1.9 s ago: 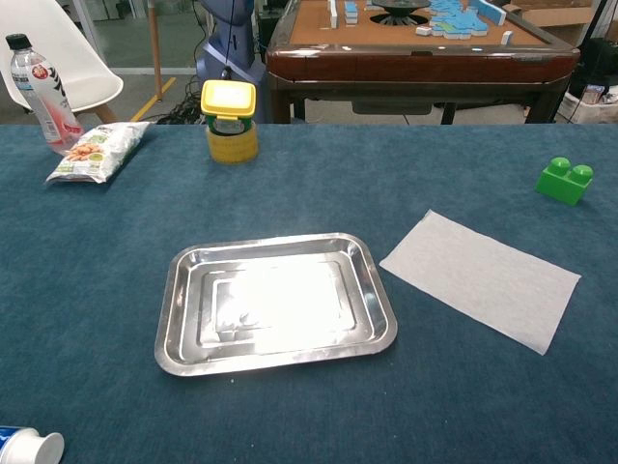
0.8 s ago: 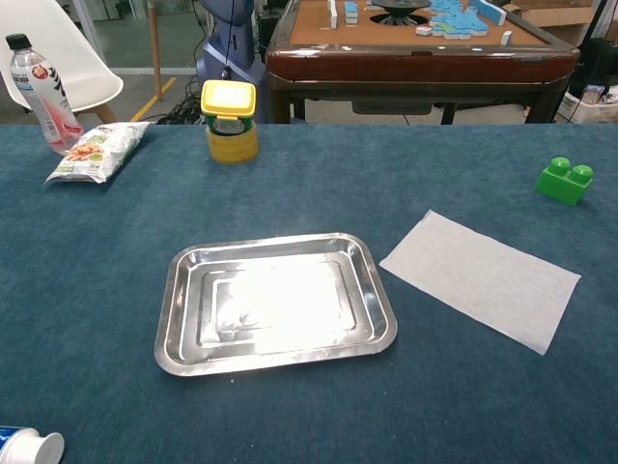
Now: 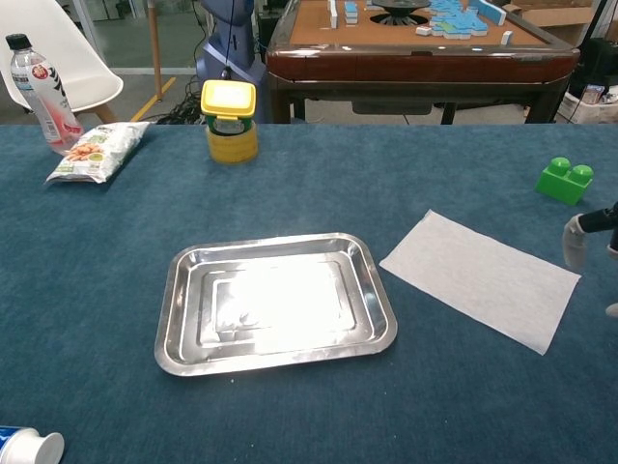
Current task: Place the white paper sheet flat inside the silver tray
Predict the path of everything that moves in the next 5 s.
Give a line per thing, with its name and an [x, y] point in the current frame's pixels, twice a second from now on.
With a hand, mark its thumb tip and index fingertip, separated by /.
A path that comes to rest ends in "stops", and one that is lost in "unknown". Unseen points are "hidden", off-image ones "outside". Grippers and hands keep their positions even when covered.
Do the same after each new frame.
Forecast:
white paper sheet: [483, 276] [483, 276] [483, 276] [483, 276] [480, 274] [475, 266] [471, 260] [469, 254] [466, 240] [454, 217] [415, 201]
silver robot hand: [607, 311]/[576, 268] [582, 326]/[550, 284] [569, 334]/[537, 293] [557, 338]/[525, 298] [545, 333]/[515, 293] [534, 321]/[507, 284] [522, 305]/[502, 286] [521, 284]/[504, 278] [522, 246]/[512, 242] [518, 209]/[510, 204] [478, 194]/[469, 192]

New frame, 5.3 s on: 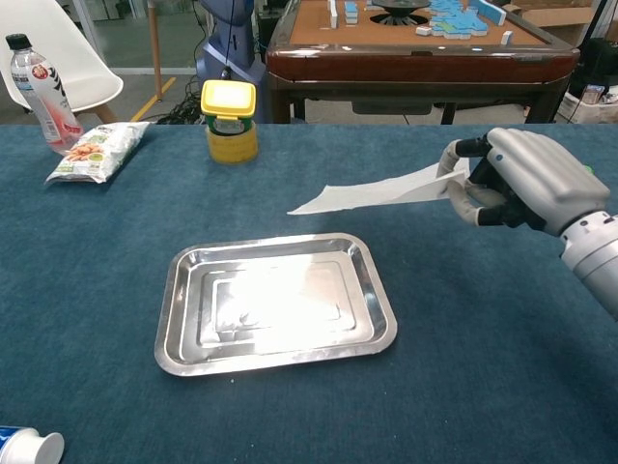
white paper sheet: [388, 190] [351, 221] [332, 249] [323, 276] [319, 292] [308, 290] [299, 286] [281, 297] [269, 304] stops
silver robot hand: [451, 184]/[441, 184] [422, 207]/[410, 205] [411, 234]/[399, 232] [408, 252]/[395, 255] [404, 262]/[393, 267] [391, 257]/[379, 262] [382, 252]/[369, 258] [391, 276]/[358, 245] [391, 285]/[348, 243] [373, 245]/[337, 247] [347, 236]/[316, 261]

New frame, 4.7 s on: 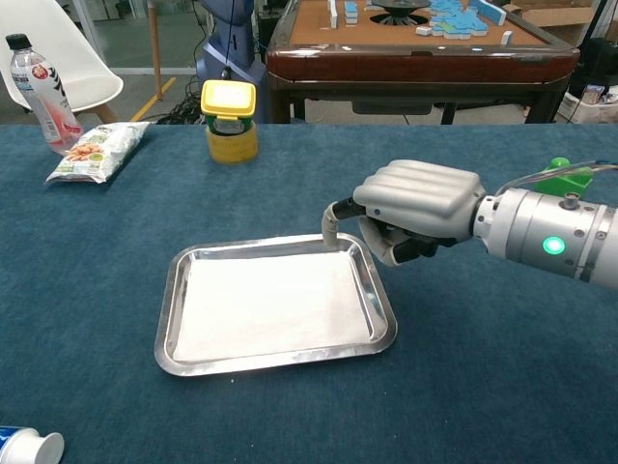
silver robot hand: [364, 221]/[331, 247] [335, 246]/[306, 271] [327, 273]/[302, 299] [330, 287]/[305, 314] [333, 293]/[309, 321] [335, 292]/[311, 320] [333, 292]/[310, 320] [330, 289]/[309, 318] [330, 285]/[306, 310] [329, 275]/[302, 299] [335, 265]/[309, 287]

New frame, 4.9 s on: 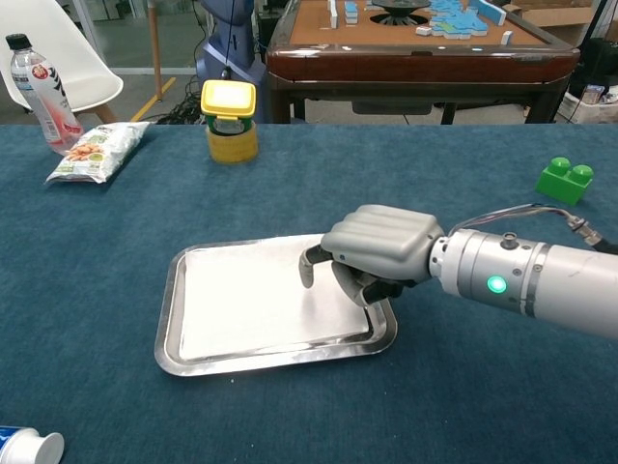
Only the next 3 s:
silver robot hand: [334, 264]/[308, 286] [337, 270]/[311, 293] [335, 275]/[309, 298] [336, 268]/[308, 292] [363, 238]/[333, 250] [460, 218]/[436, 197] [585, 223]/[574, 170]

